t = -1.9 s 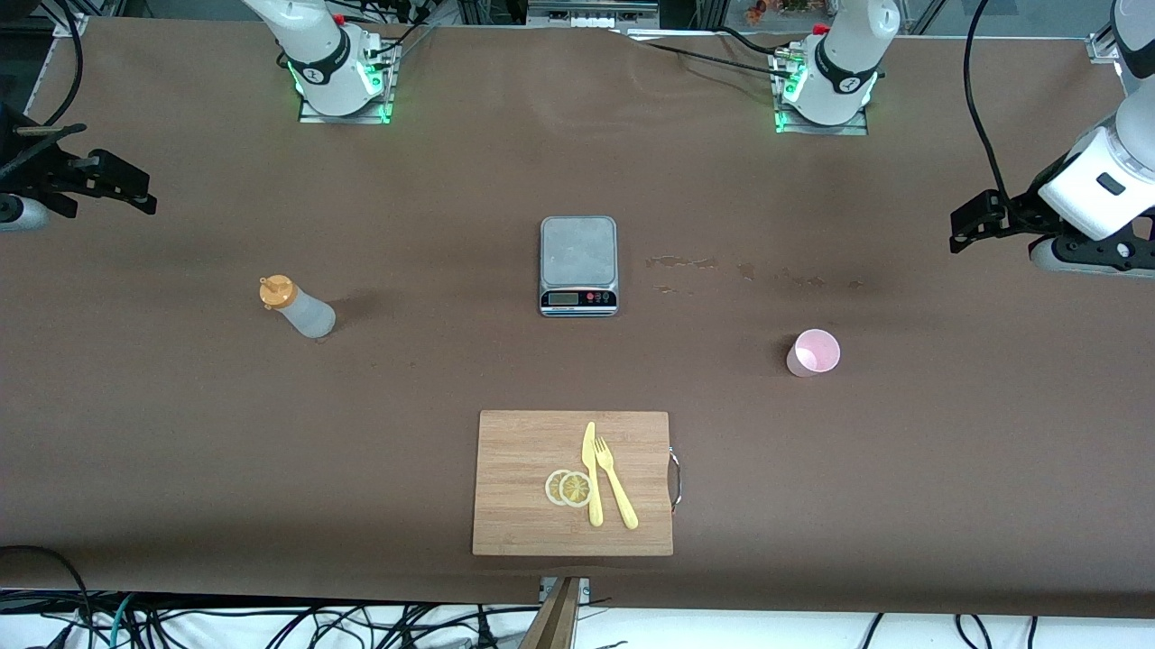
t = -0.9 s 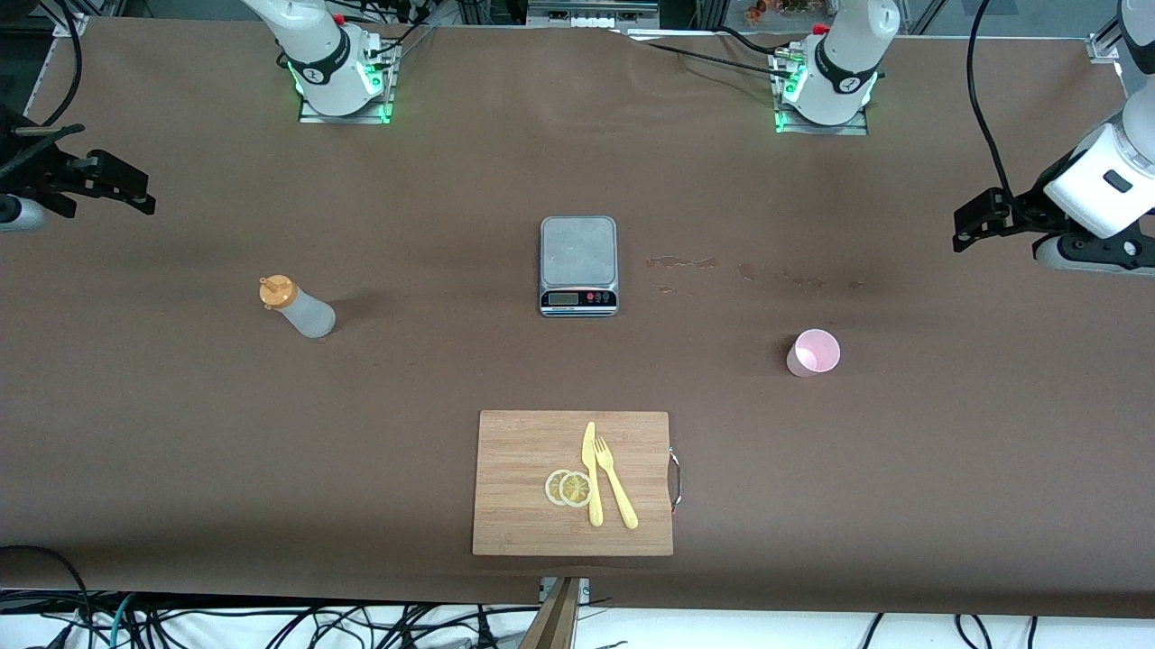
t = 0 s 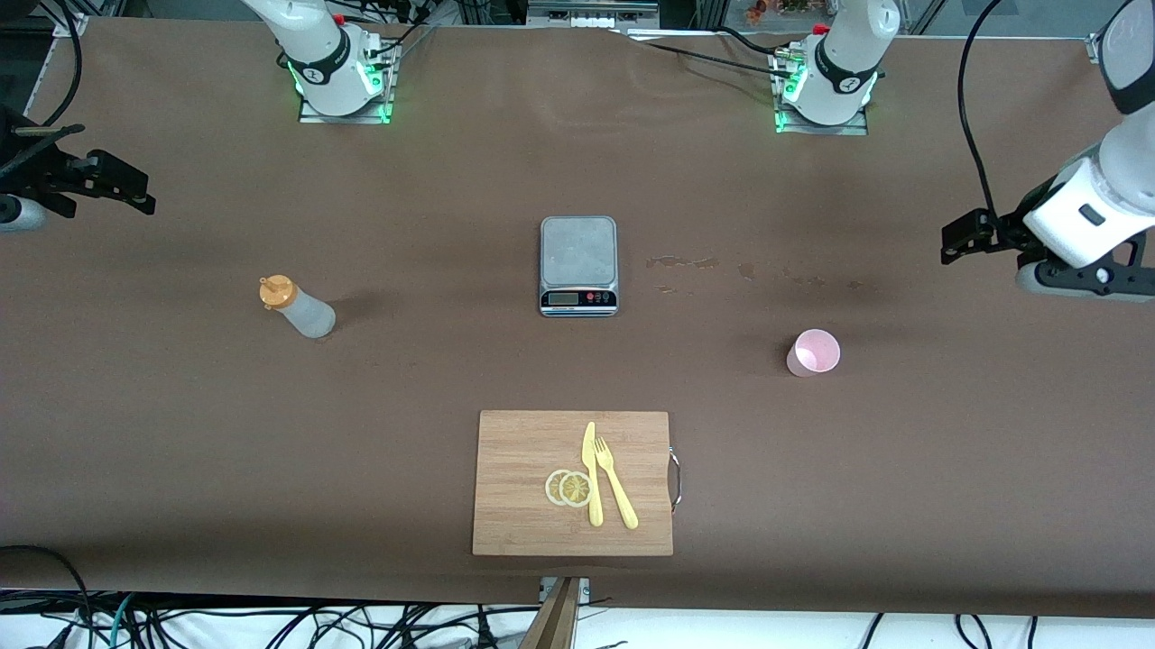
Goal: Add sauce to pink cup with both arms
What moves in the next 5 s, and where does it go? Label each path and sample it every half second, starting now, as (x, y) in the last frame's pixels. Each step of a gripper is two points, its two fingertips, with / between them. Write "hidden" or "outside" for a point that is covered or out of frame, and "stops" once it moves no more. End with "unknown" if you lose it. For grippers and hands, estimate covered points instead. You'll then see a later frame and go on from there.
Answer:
pink cup: (814, 353) (814, 353) (814, 353) (814, 353) (814, 354) (817, 355) (784, 334) (707, 293) (641, 266) (581, 242) (578, 240)
robot's left gripper: (946, 256)/(1016, 262) (912, 302)/(976, 309) (866, 344)/(922, 351) (822, 352)/(872, 361) (822, 356)/(848, 361) (830, 360)/(832, 361) (825, 344)/(827, 344) (695, 273)/(697, 273) (609, 247)/(611, 246) (597, 236)/(599, 236) (589, 236)/(595, 236)

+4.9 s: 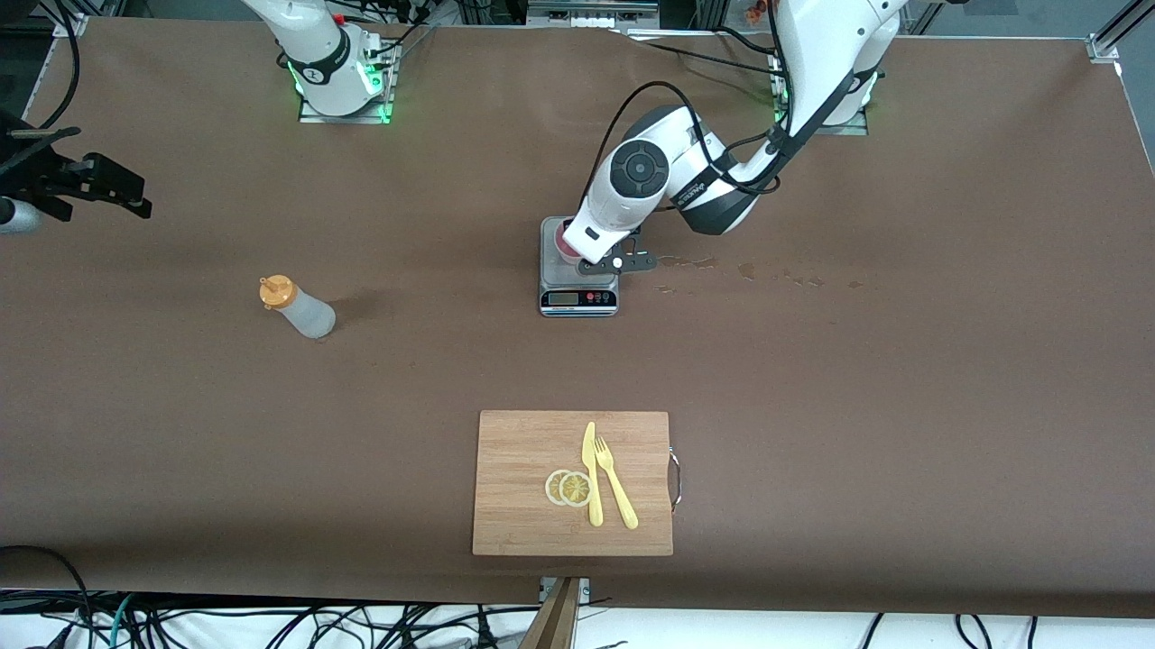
robot's left gripper: (590, 236)/(594, 235) (588, 228)/(625, 225) (619, 224)/(677, 219) (698, 244)/(763, 239) (879, 243)/(954, 247) (934, 235)/(1007, 242) (942, 230)/(1017, 237) (934, 227)/(1007, 231) (948, 227)/(1020, 229) stops
robot's right gripper: (71, 214)/(145, 212) (49, 222)/(125, 222) (41, 231)/(117, 208) (96, 259)/(145, 211) (131, 275)/(159, 218) (158, 296)/(166, 238) (215, 316)/(214, 264) (244, 316)/(239, 266) (262, 325)/(258, 276) (282, 331)/(277, 283) (300, 327)/(294, 281)

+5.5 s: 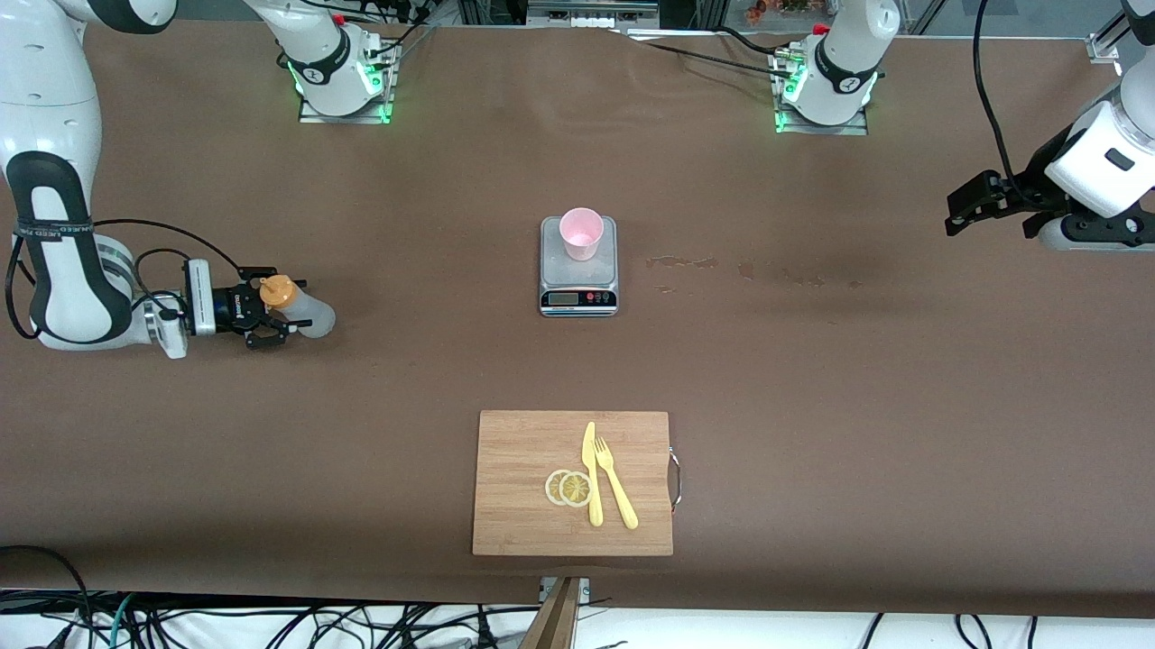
sauce bottle with orange cap: (300, 308) (301, 309) (303, 318) (325, 322) (388, 305) (438, 284) (466, 265) (481, 253) (490, 237) (499, 228) (506, 221)
robot's right gripper: (310, 322)/(304, 284) (314, 313)/(310, 292) (316, 323)/(313, 305) (330, 335)/(329, 315) (385, 325)/(385, 304) (440, 303)/(440, 282) (467, 281)/(467, 261) (485, 265)/(485, 246) (482, 252)/(484, 232) (492, 242)/(494, 223) (494, 235)/(496, 216)

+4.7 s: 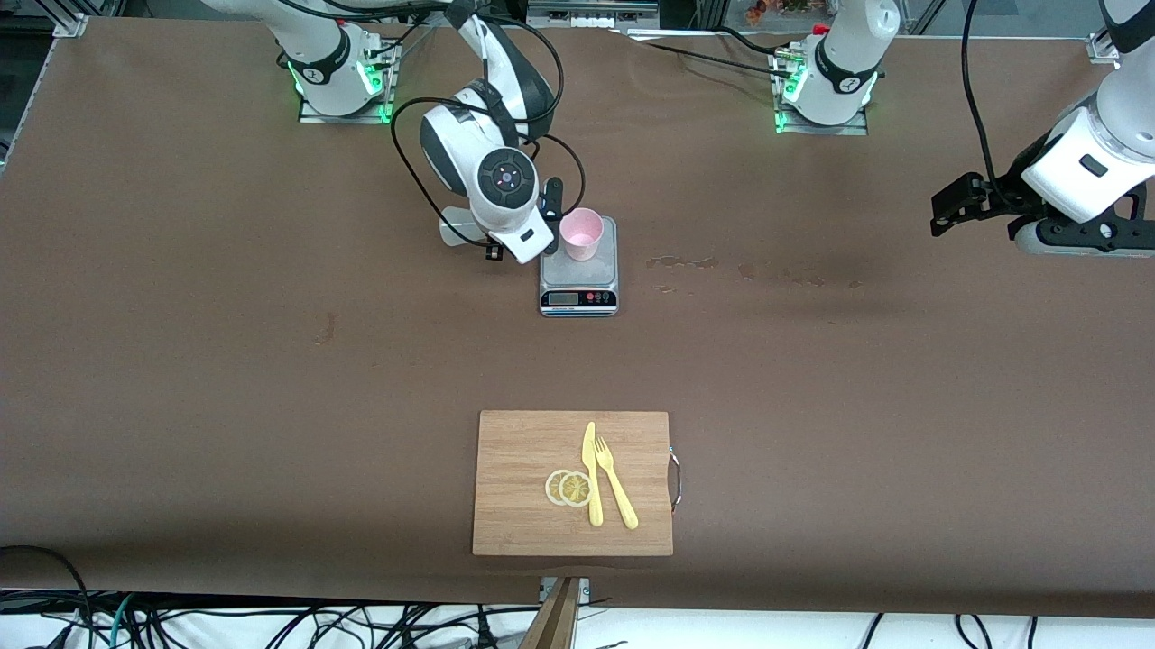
sauce bottle with orange cap: (503, 225) (507, 218) (511, 218) (513, 217) (514, 216) (514, 217) (511, 220) (452, 232) (345, 256) (271, 267) (243, 274)
robot's right gripper: (493, 240)/(495, 221) (496, 233)/(499, 213) (498, 233)/(500, 214) (501, 232)/(503, 213) (500, 233)/(503, 214) (500, 233)/(502, 215) (499, 238)/(502, 217) (454, 242)/(457, 217) (346, 270)/(347, 244) (270, 280)/(268, 254) (258, 282)/(255, 258)

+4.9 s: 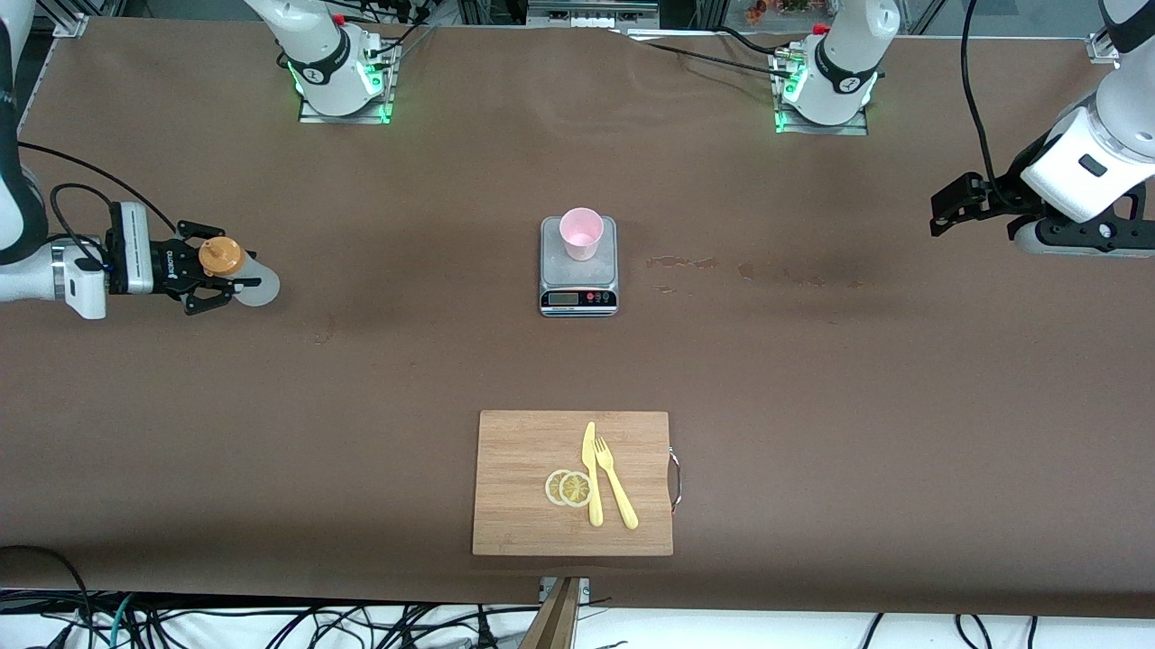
sauce bottle with orange cap: (242, 272) (250, 287) (263, 297) stops
robot's right gripper: (259, 281)/(256, 257) (264, 293)/(263, 271) (277, 304)/(276, 281) (275, 311)/(274, 282) (254, 326)/(254, 281) (221, 302)/(218, 256) (150, 288)/(147, 235) (104, 270)/(110, 209) (69, 264)/(102, 205) (53, 275)/(116, 235) (41, 247)/(120, 228)

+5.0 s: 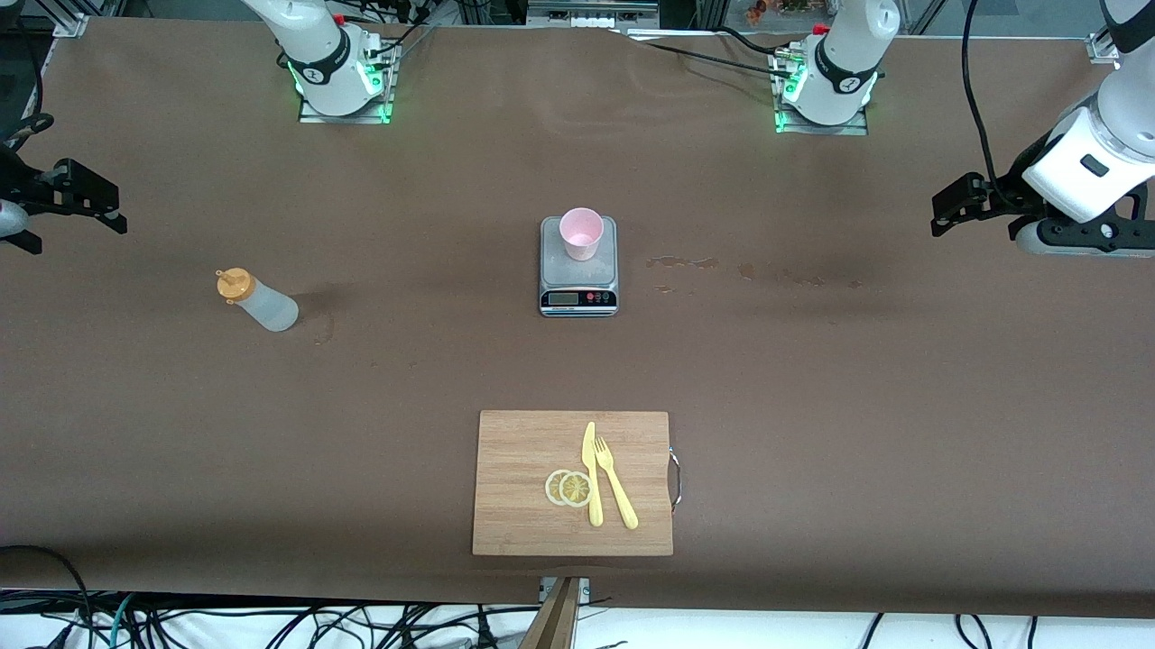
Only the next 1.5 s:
robot's right gripper: (41, 246)/(121, 228) (50, 232)/(129, 221) stops

